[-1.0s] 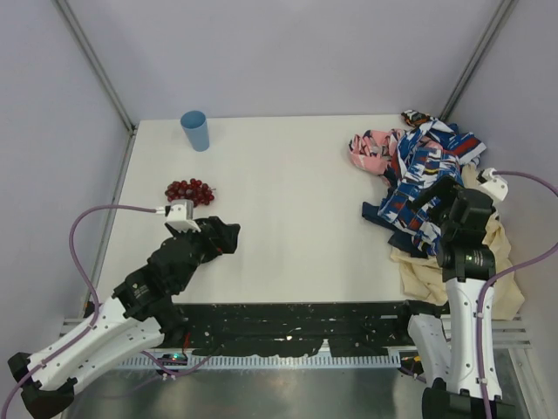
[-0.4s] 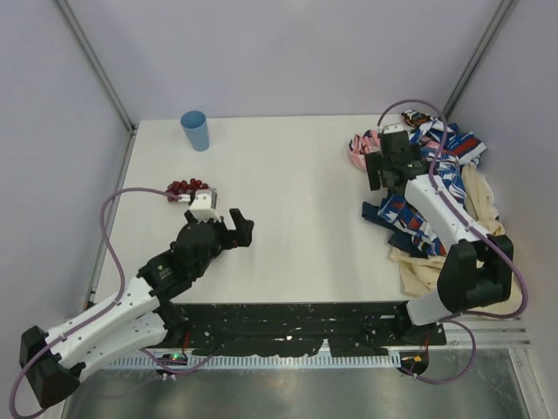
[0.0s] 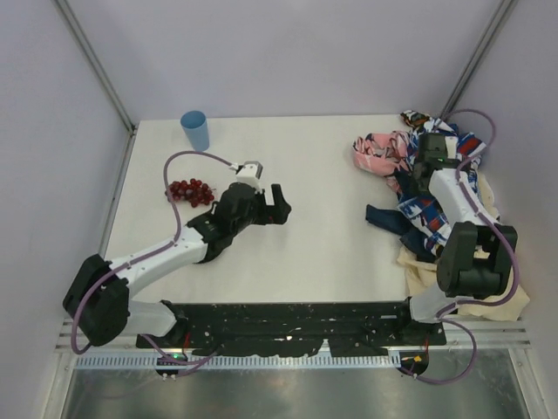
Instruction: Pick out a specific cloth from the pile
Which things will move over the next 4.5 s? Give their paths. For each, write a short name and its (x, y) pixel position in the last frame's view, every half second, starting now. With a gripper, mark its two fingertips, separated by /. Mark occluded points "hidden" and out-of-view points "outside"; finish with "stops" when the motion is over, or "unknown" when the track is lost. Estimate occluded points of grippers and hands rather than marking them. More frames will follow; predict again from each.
dark blue denim cloth: (405, 218) (400, 219) (381, 221) (369, 225) (369, 227) (337, 206) (292, 159) (284, 157) (276, 220) (284, 245)
pink patterned cloth: (385, 155) (381, 158) (364, 152) (357, 150) (357, 150) (361, 156) (368, 164) stops
blue, white and red patterned cloth: (439, 186) (436, 181) (422, 178) (415, 178) (415, 178) (417, 182) (420, 185) stops
cream cloth: (468, 266) (465, 268) (456, 263) (450, 262) (450, 262) (446, 264) (439, 266) stops
left gripper: (276, 184)/(290, 208) (297, 175)/(313, 203) (305, 177)/(321, 206) (350, 182)/(362, 212) (373, 192)/(382, 221) (344, 188)/(345, 202) (302, 153)/(301, 162) (282, 154)/(280, 165) (282, 210)/(281, 227) (282, 231)/(289, 258)
right gripper: (413, 189)/(426, 192) (431, 187)/(443, 198) (409, 188)/(420, 206) (400, 190)/(411, 210) (400, 190)/(411, 210) (415, 195)/(419, 217) (434, 200)/(432, 224) (433, 198)/(435, 220) (422, 197)/(437, 213) (410, 214)/(427, 228)

